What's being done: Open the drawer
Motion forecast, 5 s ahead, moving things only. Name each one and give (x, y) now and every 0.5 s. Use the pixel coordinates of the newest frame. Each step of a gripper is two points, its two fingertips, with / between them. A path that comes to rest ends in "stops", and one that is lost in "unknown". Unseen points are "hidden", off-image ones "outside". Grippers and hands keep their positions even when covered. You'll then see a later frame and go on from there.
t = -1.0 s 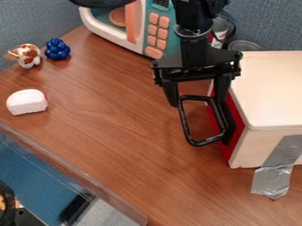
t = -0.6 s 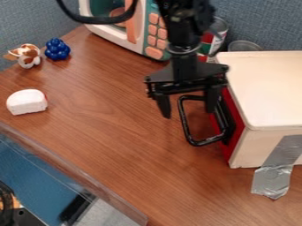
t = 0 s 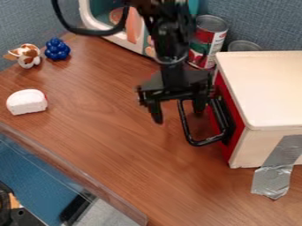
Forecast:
red-fronted wooden drawer: (262, 116) (262, 116) (262, 116) (249, 116) (225, 115) (205, 115) (201, 117) (199, 117) (196, 117) stops
black robot gripper: (159, 123)/(198, 116) (159, 133)/(193, 127) (173, 135)/(191, 131) (163, 135)/(174, 134) (141, 132)/(151, 132) (120, 131)/(131, 131) (116, 136)/(127, 135) (114, 137)/(126, 136) (110, 137)/(122, 136) (108, 137)/(120, 136) (105, 139)/(121, 136)

